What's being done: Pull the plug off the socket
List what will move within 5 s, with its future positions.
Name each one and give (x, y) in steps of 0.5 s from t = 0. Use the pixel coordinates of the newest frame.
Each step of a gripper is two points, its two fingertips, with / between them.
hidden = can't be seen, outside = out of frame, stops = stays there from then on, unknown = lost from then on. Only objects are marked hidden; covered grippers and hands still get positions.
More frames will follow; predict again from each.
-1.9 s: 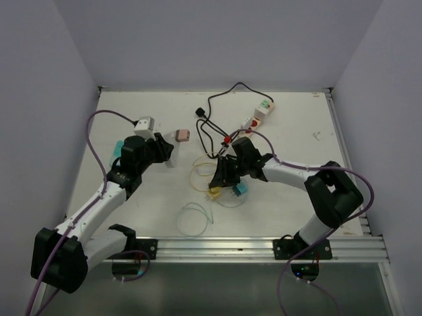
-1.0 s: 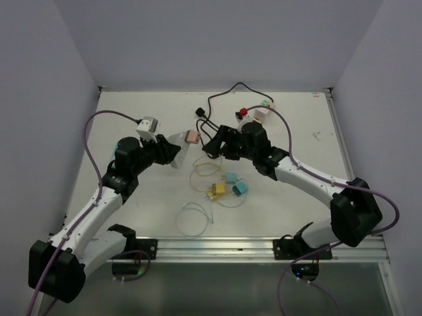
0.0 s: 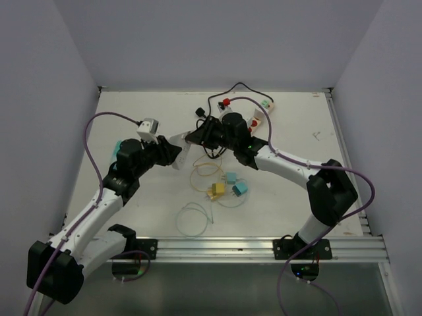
white triangular socket: (178, 148) (153, 155) (156, 147) (161, 136) (158, 134) stops
pink plug: (193, 137) (206, 143) (227, 184) (233, 191) (238, 198) stops
beige power strip with red sockets: (256, 120) (256, 120) (256, 120) (256, 120) (256, 120) (256, 120) (256, 120) (256, 120) (258, 121) (251, 133) (240, 148)
mustard yellow plug: (218, 189) (218, 189) (218, 189) (221, 192) (224, 201) stops
black power cord: (223, 120) (223, 120) (223, 120) (223, 120) (223, 120) (223, 120) (223, 120) (223, 120) (223, 120) (217, 123) (209, 127)
robot's left gripper: (173, 146)/(179, 147) (149, 154)/(155, 152) (154, 149)/(160, 146) (159, 135)/(164, 133) (147, 138)/(159, 129) (133, 130)/(150, 119) (136, 153)/(157, 148) (136, 156)/(157, 152) (136, 155)/(157, 151) (139, 155)/(160, 152) (150, 155)/(169, 153)
robot's right gripper: (187, 138)/(191, 140) (202, 142)/(206, 144) (223, 183)/(227, 184) (228, 189)/(233, 189) (229, 182)/(243, 183) (237, 155)/(259, 157) (242, 120)/(262, 129) (242, 120)/(259, 129) (244, 129)/(254, 134) (256, 141)/(266, 145) (245, 160)/(256, 162)

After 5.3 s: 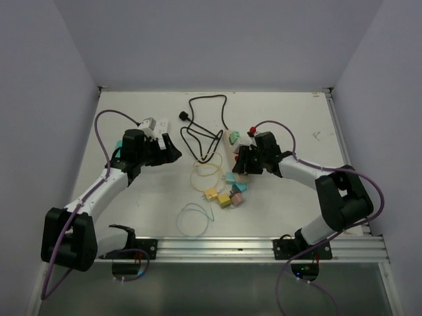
beige power strip with red sockets: (235, 157) (220, 154) (205, 152) (198, 149) (195, 146) (193, 143) (191, 143) (185, 145) (179, 146) stops
green plug: (235, 138) (221, 134) (207, 132) (201, 128) (198, 124) (196, 122) (195, 124) (194, 127) (190, 129) (188, 128) (189, 126)
white cube adapter: (241, 145) (226, 143) (213, 140) (207, 137) (205, 133) (202, 131) (199, 134) (194, 138) (189, 140) stops
black power cord: (204, 128) (195, 127) (191, 124) (189, 121) (187, 118) stops
robot's left gripper: (163, 157)/(181, 154) (186, 152)/(202, 147) (193, 156)/(209, 150) (181, 140)/(199, 133) (188, 144)/(204, 137) (192, 148)/(204, 142) (195, 147)/(200, 144) (182, 151)/(189, 150) (179, 150)/(185, 149) stops
robot's right gripper: (233, 170)/(243, 170) (218, 167)/(226, 168) (203, 169)/(211, 169) (200, 159)/(208, 159) (197, 159)/(205, 159) (194, 159)/(202, 159) (193, 160)/(200, 159) (187, 157)/(199, 156) (186, 158)/(195, 160) (185, 163)/(187, 163) (189, 163)/(192, 163)

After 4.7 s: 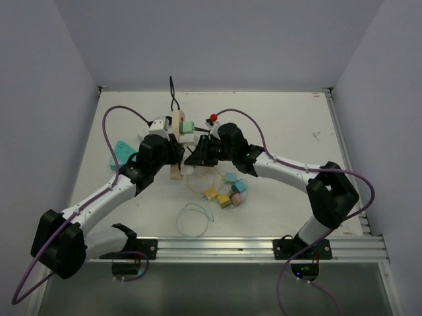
beige power strip with red sockets: (177, 145) (175, 143) (157, 144) (169, 142) (175, 144) (177, 143) (176, 143) (176, 143) (175, 143) (178, 147) (185, 146)
green plug: (187, 127) (184, 125) (167, 126) (182, 126) (192, 129) (194, 128) (193, 127) (192, 127) (191, 128) (194, 131) (202, 130)
white cube adapter: (187, 139) (185, 138) (169, 138) (181, 139) (189, 142) (191, 141) (190, 141) (189, 141) (188, 141) (190, 144) (197, 143)
flat white charger: (187, 167) (195, 167) (215, 168) (223, 184) stops
black power cord: (186, 118) (186, 120) (183, 124) (191, 122) (192, 123) (193, 123) (193, 123) (192, 123) (192, 122) (193, 124) (194, 125)
robot's left gripper: (175, 148)/(182, 148) (172, 145)/(179, 145) (154, 145)/(161, 144) (167, 145)/(174, 145) (174, 145)/(181, 147) (176, 144)/(183, 145) (174, 144)/(181, 145) (174, 144)/(181, 145) (173, 145)/(180, 146) (174, 148)/(181, 149) (181, 147)/(188, 147)
robot's right gripper: (186, 163)/(188, 163) (194, 163)/(197, 163) (217, 163)/(219, 164) (219, 178)/(224, 180) (209, 154)/(224, 155) (193, 136)/(206, 142) (187, 135)/(200, 144) (188, 134)/(201, 144) (186, 139)/(194, 145) (190, 142)/(198, 149) (199, 140)/(207, 147)

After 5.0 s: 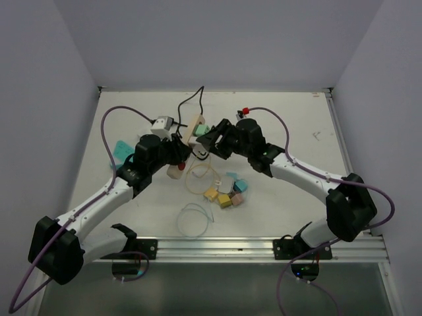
beige power strip with red sockets: (186, 146) (184, 147) (153, 142) (154, 141) (168, 138) (171, 139) (171, 140) (173, 141) (175, 144) (150, 138) (160, 137)
green plug: (202, 130) (199, 131) (161, 124) (164, 124) (185, 123) (189, 124) (188, 125) (192, 128) (193, 131) (163, 121) (175, 121)
white cube adapter: (198, 143) (196, 143) (164, 135) (166, 136) (181, 135) (184, 136) (184, 137) (187, 139) (196, 148) (218, 175) (213, 184)
black power cord: (194, 125) (194, 126) (185, 123) (180, 123) (187, 119) (189, 120) (189, 120) (191, 120) (191, 122) (181, 122) (187, 120)
robot's left gripper: (181, 147)/(188, 147) (187, 147)/(193, 147) (143, 146)/(150, 143) (152, 143)/(159, 142) (169, 137)/(176, 138) (171, 140)/(177, 142) (171, 140)/(177, 141) (171, 141)/(178, 143) (166, 142)/(173, 142) (148, 139)/(156, 138) (160, 138)/(167, 138)
robot's right gripper: (199, 140)/(207, 147) (206, 142)/(213, 149) (225, 141)/(225, 142) (210, 149)/(218, 149) (190, 149)/(201, 138) (186, 146)/(197, 133) (186, 147)/(190, 141) (190, 149)/(194, 143) (202, 156)/(206, 151) (214, 176)/(218, 171) (210, 196)/(216, 192)

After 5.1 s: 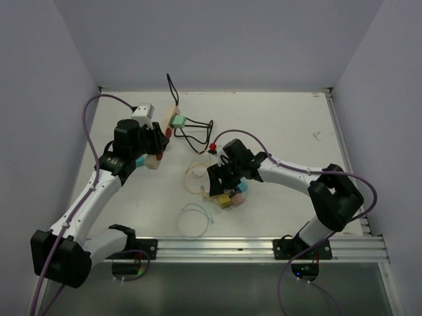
beige power strip with red sockets: (163, 137) (165, 138) (166, 141) (167, 143) (174, 145) (184, 148) (158, 141) (159, 139) (167, 142) (171, 145) (175, 150)
green plug: (178, 121) (183, 123) (183, 127) (184, 130) (190, 132) (201, 137) (173, 126) (175, 124) (185, 129) (187, 133) (187, 136)
robot's left gripper: (161, 139)/(168, 139) (164, 140)/(171, 141) (165, 142)/(171, 144) (165, 143)/(172, 144) (169, 150)/(175, 151) (177, 150)/(184, 150) (138, 146)/(145, 143) (152, 137)/(159, 137) (164, 141)/(171, 141) (166, 144)/(172, 145) (161, 143)/(178, 146)
robot's right gripper: (210, 194)/(220, 188) (199, 157)/(215, 148) (183, 126)/(199, 128) (181, 123)/(185, 125) (188, 131)/(192, 133) (201, 132)/(205, 135) (223, 136)/(223, 136) (210, 138)/(217, 144) (186, 129)/(196, 137) (184, 130)/(186, 132) (185, 136)/(188, 138)

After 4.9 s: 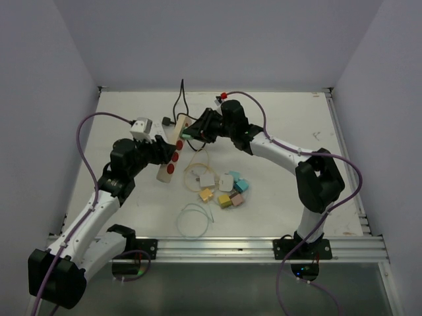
beige power strip with red sockets: (174, 148) (176, 154) (178, 155) (177, 153) (183, 150) (163, 144) (155, 145) (170, 156) (174, 169) stops
green plug: (187, 134) (185, 138) (184, 139) (185, 138) (192, 136) (208, 140) (210, 157) (205, 183) (193, 180) (189, 178) (189, 178)
robot's left gripper: (163, 144)/(176, 146) (169, 144)/(185, 149) (173, 149)/(185, 152) (177, 148)/(183, 149) (182, 146)/(188, 147) (162, 140)/(169, 139) (152, 141)/(159, 140) (171, 152)/(177, 152) (176, 168)/(181, 167) (166, 165)/(183, 164) (145, 133)/(168, 132)
robot's right gripper: (184, 132)/(187, 135) (181, 136)/(185, 138) (182, 140)/(186, 140) (181, 138)/(185, 138) (189, 137)/(194, 137) (206, 140)/(211, 140) (208, 156)/(213, 156) (201, 186)/(205, 185) (203, 179)/(219, 174) (223, 158)/(244, 151) (266, 135)/(294, 133)

